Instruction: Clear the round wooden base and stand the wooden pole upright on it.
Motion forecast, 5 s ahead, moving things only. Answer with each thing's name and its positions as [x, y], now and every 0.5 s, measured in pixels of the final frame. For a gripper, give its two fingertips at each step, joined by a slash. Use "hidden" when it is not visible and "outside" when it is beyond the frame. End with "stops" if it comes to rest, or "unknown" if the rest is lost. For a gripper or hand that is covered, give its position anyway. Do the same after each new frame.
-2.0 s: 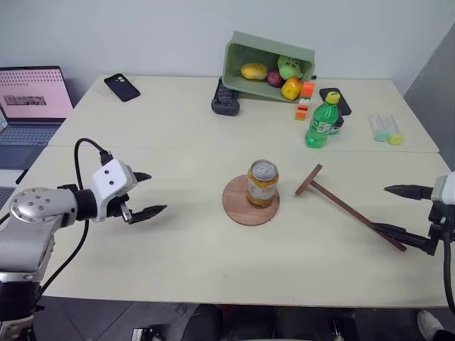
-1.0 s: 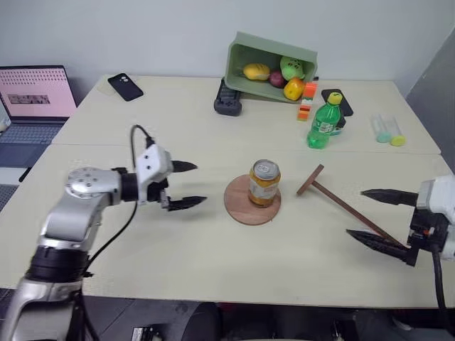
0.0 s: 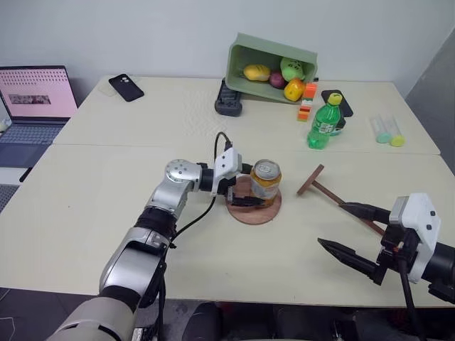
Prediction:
orange drink can: [264, 183] [264, 183] [232, 157] [117, 156] [105, 167] stops
left gripper: [265, 201]/[260, 170] [277, 200]/[270, 172] [249, 173]/[240, 149] [139, 155]/[112, 147] [127, 163]/[98, 158] [128, 171]/[91, 165] [172, 193]/[147, 174] [217, 214]/[204, 183] [248, 224]/[239, 187] [261, 231]/[252, 192] [271, 239]/[263, 196]
right gripper: [317, 239]/[338, 205] [312, 241]/[333, 207] [306, 235]/[326, 199] [253, 207]/[264, 168] [229, 204]/[237, 168] [230, 210]/[237, 173] [268, 209]/[280, 176] [306, 209]/[323, 180] [320, 204]/[337, 181] [323, 207]/[337, 187] [325, 203]/[332, 193]

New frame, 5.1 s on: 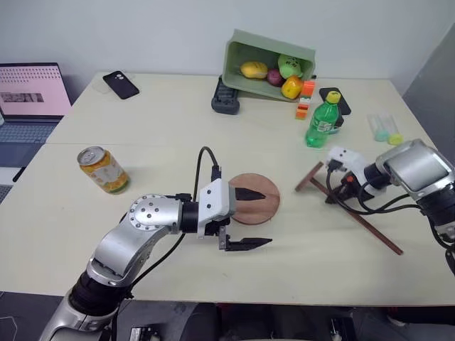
orange drink can: [105, 170] [105, 170] [105, 170] [105, 170] [105, 170] [105, 170] [106, 171] [107, 173] [110, 174] [114, 175] [114, 175]
wooden pole with round top: [343, 206] [278, 123] [264, 122] [255, 128] [254, 134] [250, 137] [250, 140] [251, 143] [249, 143] [250, 145] [257, 145]
left gripper: [272, 240]/[266, 197] [230, 237]/[224, 200] [218, 233]/[213, 197] [212, 227]/[208, 191] [212, 229]/[209, 193] [213, 230]/[209, 194] [215, 230]/[211, 194] stops
right gripper: [326, 202]/[331, 194] [269, 141]/[274, 134] [250, 138]/[256, 131] [240, 140]/[247, 135] [240, 148]/[247, 143] [238, 151]/[245, 146] [238, 153]/[244, 148] [239, 156]/[245, 151] [238, 156]/[246, 151] [240, 157]/[247, 152] [245, 156]/[250, 151]

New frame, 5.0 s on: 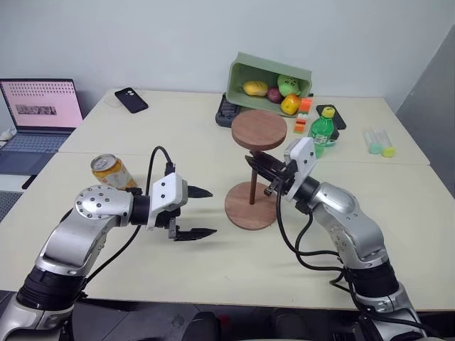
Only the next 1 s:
orange drink can: [114, 175] [111, 177] [95, 175]
wooden pole with round top: [257, 145] [256, 146] [251, 137]
right gripper: [245, 156]/[250, 151] [243, 159]/[250, 155] [239, 207]/[250, 193]

